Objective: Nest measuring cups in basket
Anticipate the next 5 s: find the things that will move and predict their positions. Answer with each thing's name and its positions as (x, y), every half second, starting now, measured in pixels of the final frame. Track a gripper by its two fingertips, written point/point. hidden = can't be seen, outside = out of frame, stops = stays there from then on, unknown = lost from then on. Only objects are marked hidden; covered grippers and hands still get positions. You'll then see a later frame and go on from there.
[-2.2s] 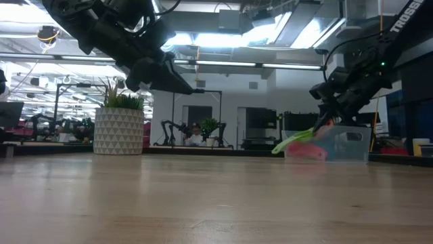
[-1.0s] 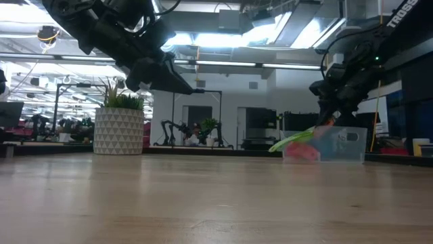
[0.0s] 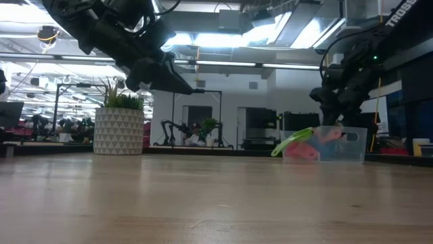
green measuring cup: (296, 139) (296, 139) (296, 139) (295, 138) (293, 137) (271, 145) (253, 153) (250, 156) stops
blue measuring cup: (313, 141) (313, 141) (313, 141) (312, 140) (311, 139) (305, 132) (295, 114) (279, 91) (266, 89) (273, 114) (285, 125)
nested teal, yellow and orange measuring cups: (323, 144) (323, 144) (325, 144) (324, 144) (323, 144) (317, 136) (308, 114) (294, 88) (283, 90) (295, 118) (310, 129)
robot's right gripper: (322, 140)/(330, 146) (324, 143)/(332, 148) (322, 142)/(327, 146) (321, 141)/(326, 146) (322, 143)/(324, 144) (323, 143)/(324, 144) (316, 113)/(317, 114) (300, 74)/(301, 76) (293, 71)/(293, 75) (310, 99)/(310, 104) (337, 118)/(337, 125)

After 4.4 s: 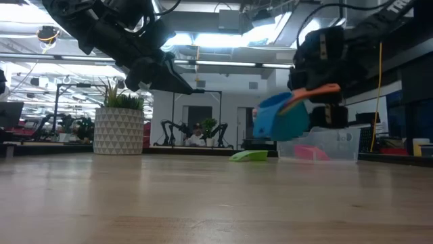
blue measuring cup: (271, 112) (282, 123) (294, 134) (298, 137) (295, 134) (304, 134) (305, 135) (311, 135) (318, 136) stops
nested teal, yellow and orange measuring cups: (292, 116) (307, 127) (321, 138) (322, 139) (319, 140) (329, 142) (330, 142) (333, 144) (337, 147) stops
robot's right gripper: (305, 93)/(306, 98) (335, 118)/(336, 123) (337, 117)/(339, 131) (342, 115)/(342, 130) (345, 121)/(346, 135) (357, 126)/(361, 139) (356, 129)/(360, 142) (355, 140)/(359, 152) (356, 140)/(363, 155) (364, 136)/(379, 161) (371, 119)/(385, 144)

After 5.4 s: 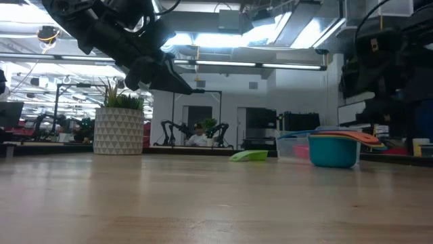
robot's right gripper: (359, 97)/(365, 122) (324, 48)/(319, 72) (309, 37)/(303, 58) (287, 55)/(285, 71) (300, 103)/(306, 105) (307, 125)/(314, 125) (308, 141)/(316, 141) (307, 149)/(314, 148) (309, 157)/(316, 155) (311, 156)/(313, 156) (312, 156)/(312, 156)

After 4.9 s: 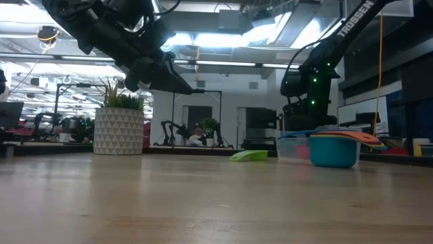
pink measuring cup: (311, 152) (315, 147) (318, 132) (321, 115) (323, 97) (351, 94) (371, 93) (357, 105) (343, 118) (342, 123) (345, 132)
robot's right gripper: (312, 156)/(312, 156) (315, 150)/(316, 150) (317, 131)/(318, 131) (304, 112)/(304, 112) (312, 107)/(313, 108) (345, 95)/(345, 96) (354, 109)/(355, 109) (340, 122)/(341, 123) (340, 126)/(341, 127) (338, 131)/(339, 131) (337, 130)/(341, 132)

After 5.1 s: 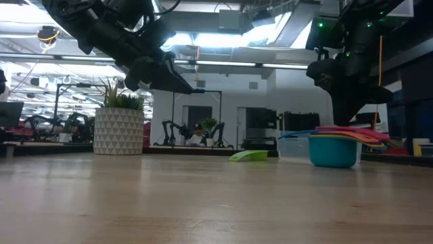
robot's left gripper: (192, 92)/(192, 92) (192, 92)/(192, 92) (208, 55)/(208, 55) (234, 5)/(237, 1) (257, 58)/(262, 55) (248, 106)/(253, 104) (246, 138)/(253, 135) (243, 141)/(251, 139) (242, 143)/(250, 140) (237, 150)/(245, 147) (241, 156)/(249, 154)
robot's right gripper: (337, 130)/(341, 132) (339, 127)/(342, 129) (338, 105)/(340, 107) (346, 92)/(346, 95) (343, 94)/(343, 95) stops

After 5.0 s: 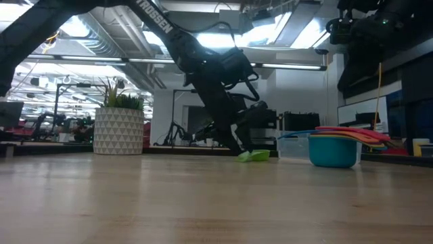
green measuring cup: (254, 156) (261, 157) (265, 158) (267, 158) (270, 155) (261, 150) (272, 120) (309, 84) (317, 83) (317, 82) (319, 79)
robot's left gripper: (241, 156)/(249, 154) (247, 159)/(256, 155) (253, 160)/(262, 155) (257, 158)/(261, 156) (260, 155)/(260, 155) (255, 149)/(255, 149) (257, 124)/(257, 124) (304, 76)/(304, 76) (310, 74)/(310, 74) (311, 73)/(311, 73) (314, 69)/(314, 69)
robot's right gripper: (341, 92)/(341, 94) (341, 92)/(341, 94) (341, 92)/(341, 94) (341, 92)/(341, 94) (341, 92)/(341, 94) (341, 92)/(341, 94) (342, 93)/(341, 95) (335, 89)/(335, 91) (334, 78)/(333, 81) (332, 79)/(331, 82) (326, 79)/(325, 82)

